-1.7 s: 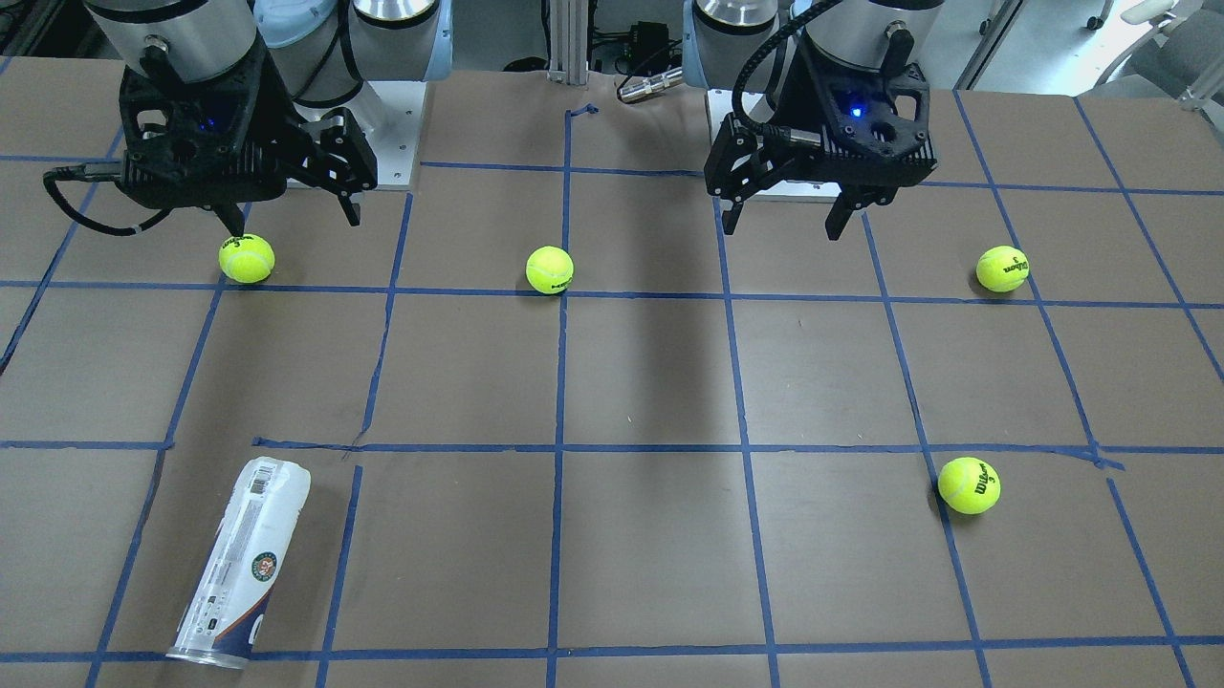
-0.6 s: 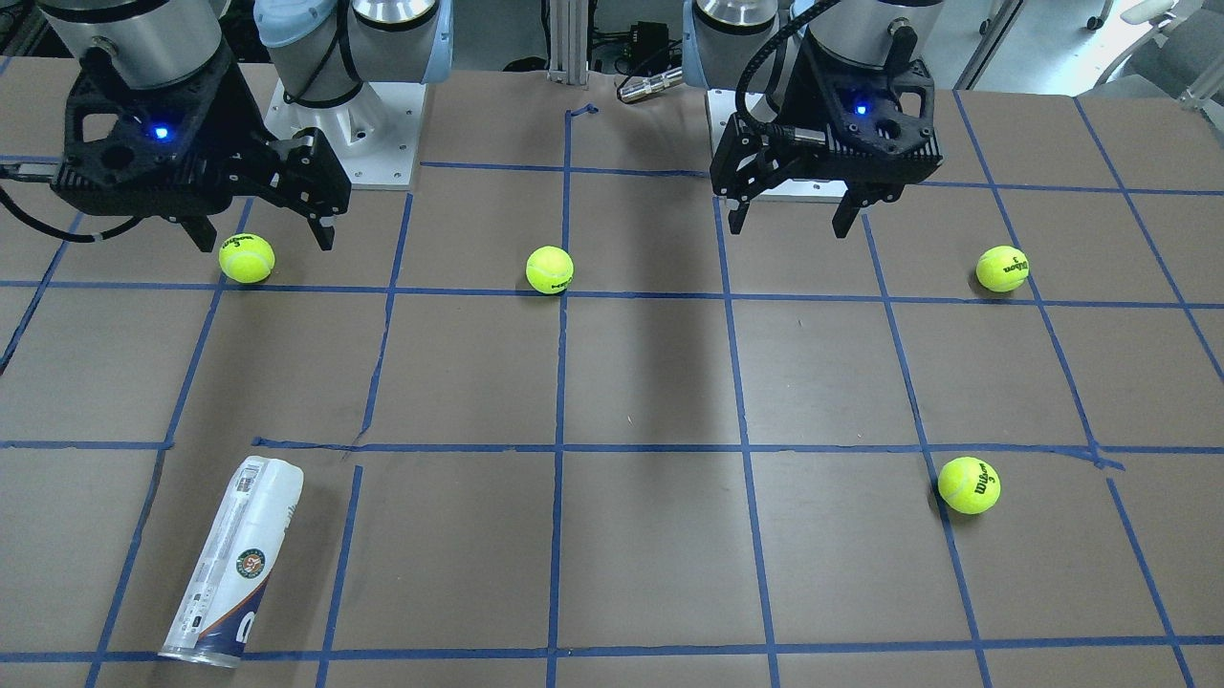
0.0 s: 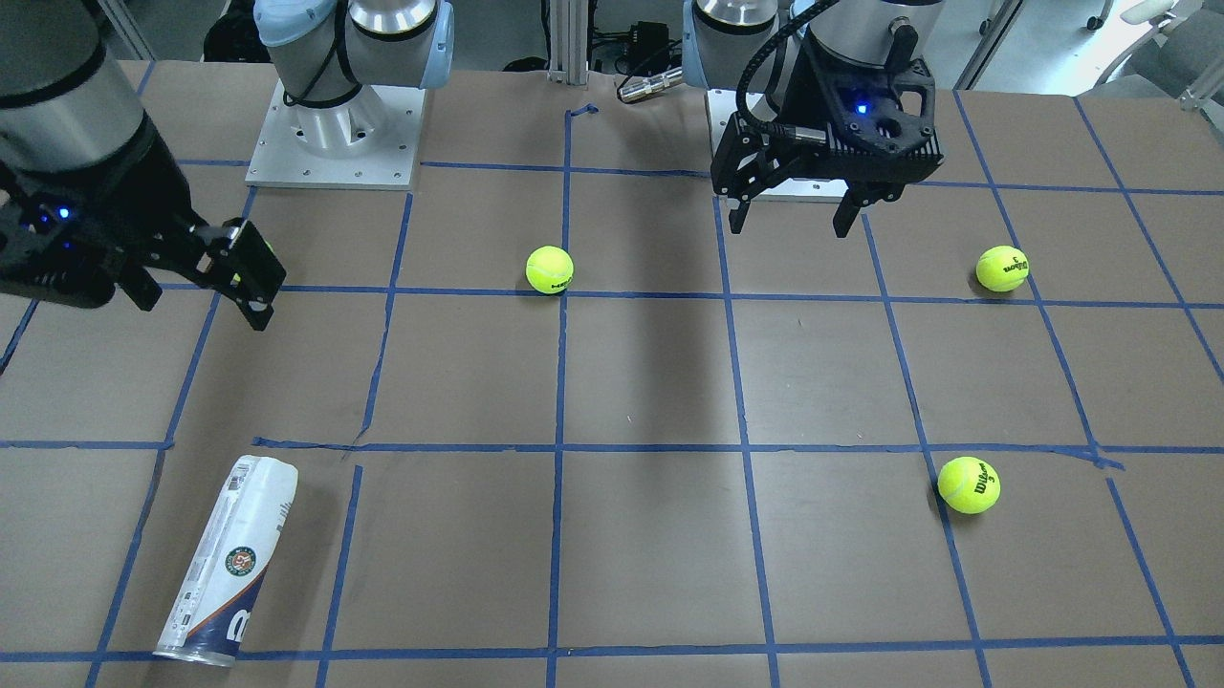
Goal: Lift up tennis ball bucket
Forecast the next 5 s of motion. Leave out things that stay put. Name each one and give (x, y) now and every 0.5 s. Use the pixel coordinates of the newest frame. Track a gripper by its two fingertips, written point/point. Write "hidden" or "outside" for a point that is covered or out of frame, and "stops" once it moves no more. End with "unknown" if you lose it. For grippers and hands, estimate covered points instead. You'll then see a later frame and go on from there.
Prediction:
white tennis ball can: (229, 560) (229, 560) (229, 560) (229, 560) (229, 560) (229, 562) (227, 567) (243, 561) (293, 534) (344, 508) (405, 501)
robot's right gripper: (263, 320)/(160, 302) (231, 479)/(138, 451) (207, 574)/(123, 543) (212, 621)/(132, 590) (234, 638)/(155, 615) (248, 636)/(166, 625) (252, 637)/(173, 632) (244, 649)/(170, 650) (276, 612)/(211, 622) (357, 580)/(296, 606) (471, 530)/(426, 575)

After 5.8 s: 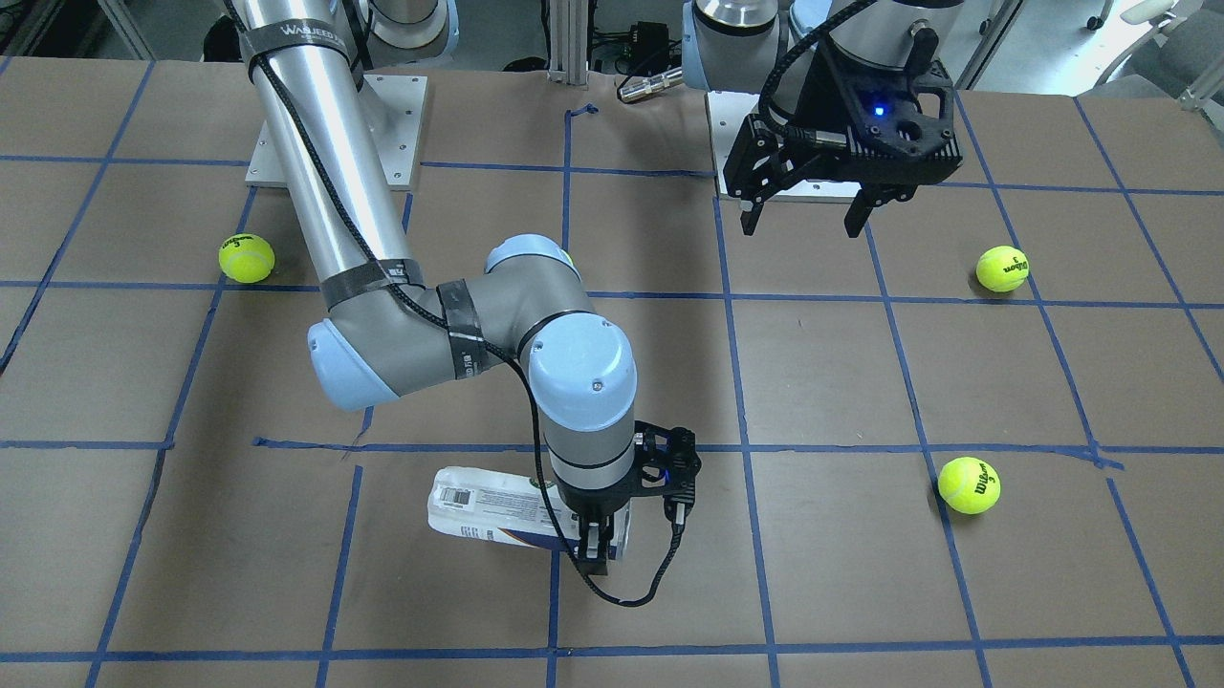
white tennis ball can: (522, 512) (565, 510) (601, 506) (611, 507) (615, 511) (618, 514) (618, 514) (618, 514) (615, 516) (608, 519) (602, 523)
robot's left gripper: (844, 234)/(749, 233) (843, 233)/(749, 232) (844, 232)/(750, 232) (844, 232)/(750, 232) (844, 233)/(750, 232) (822, 261)/(731, 254) (791, 333)/(714, 316) (753, 439)/(688, 425) (731, 478)/(676, 469) (697, 480)/(661, 474) (676, 478)/(668, 477)
robot's right gripper: (604, 504)/(599, 557) (637, 490)/(642, 540) (672, 467)/(685, 515) (670, 464)/(688, 523) (662, 459)/(679, 528) (592, 459)/(591, 539) (484, 426)/(444, 512) (446, 298)/(373, 373) (383, 226)/(289, 281) (331, 241)/(229, 281) (303, 253)/(193, 284)

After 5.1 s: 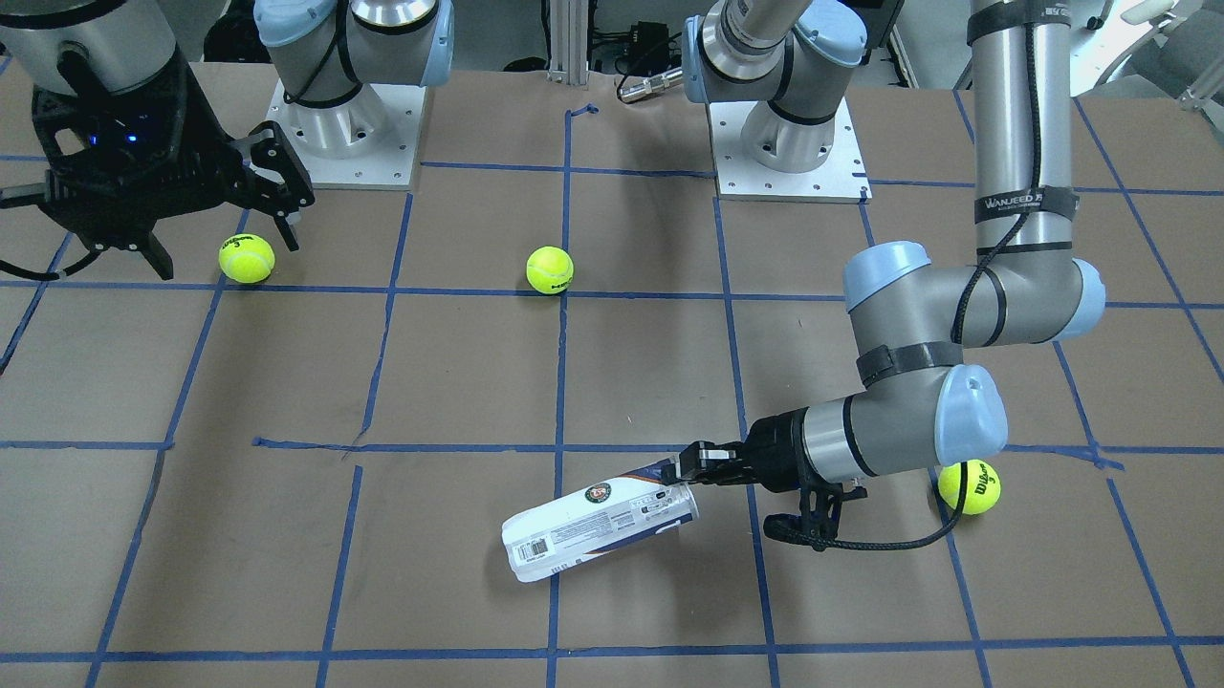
white tennis ball can: (600, 524) (623, 529) (646, 534) (668, 532) (689, 523) (684, 513) (675, 503) (666, 493) stops
robot's left gripper: (671, 478)/(665, 477) (659, 473)/(655, 473) (667, 467)/(664, 466) (662, 461)/(658, 461) (679, 449)/(674, 449) (671, 441)/(666, 441) (653, 428)/(649, 427) (646, 424)/(641, 424) (647, 430)/(642, 429) (646, 441)/(630, 440) (675, 448)/(598, 443)
robot's right gripper: (293, 248)/(180, 274) (288, 241)/(173, 252) (291, 228)/(177, 233) (291, 223)/(183, 213) (297, 223)/(191, 210) (303, 221)/(198, 208) (314, 232)/(210, 224) (319, 241)/(215, 234) stops

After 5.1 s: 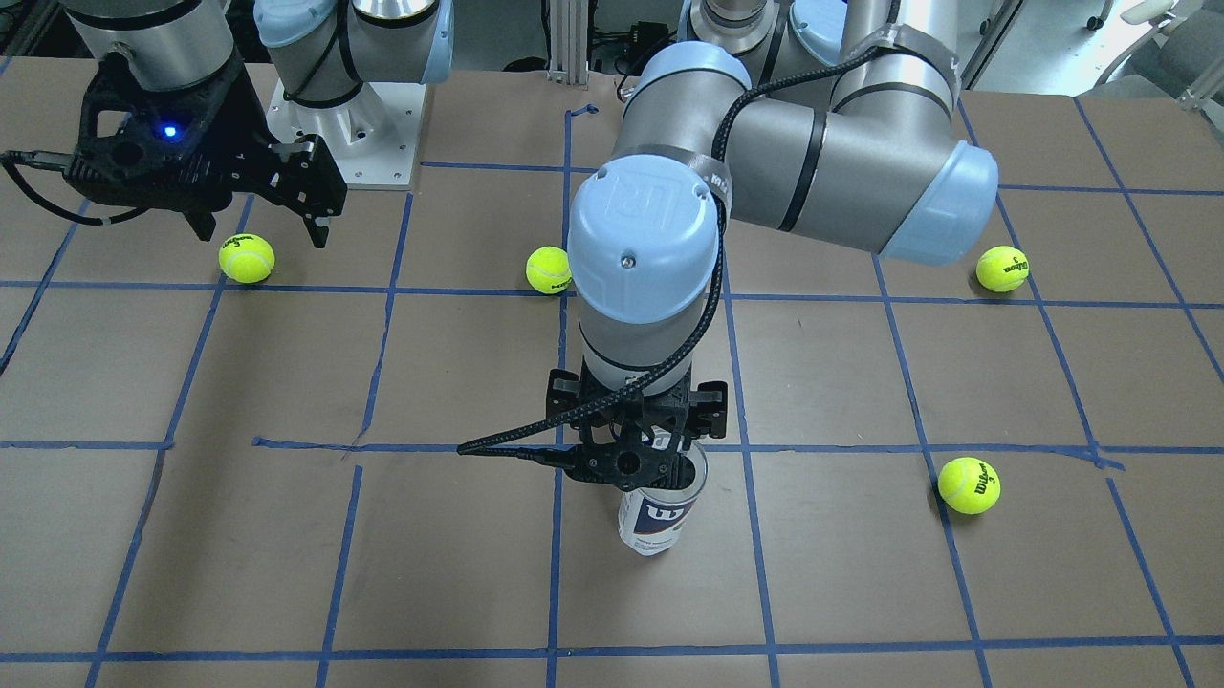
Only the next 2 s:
robot's left gripper: (684, 441)/(592, 435) (707, 351)/(604, 342) (740, 253)/(642, 243) (793, 242)/(696, 230) (806, 250)/(707, 236)
robot's right gripper: (320, 242)/(216, 235) (319, 240)/(216, 233) (319, 241)/(215, 234) (329, 262)/(224, 257) (350, 268)/(247, 267)

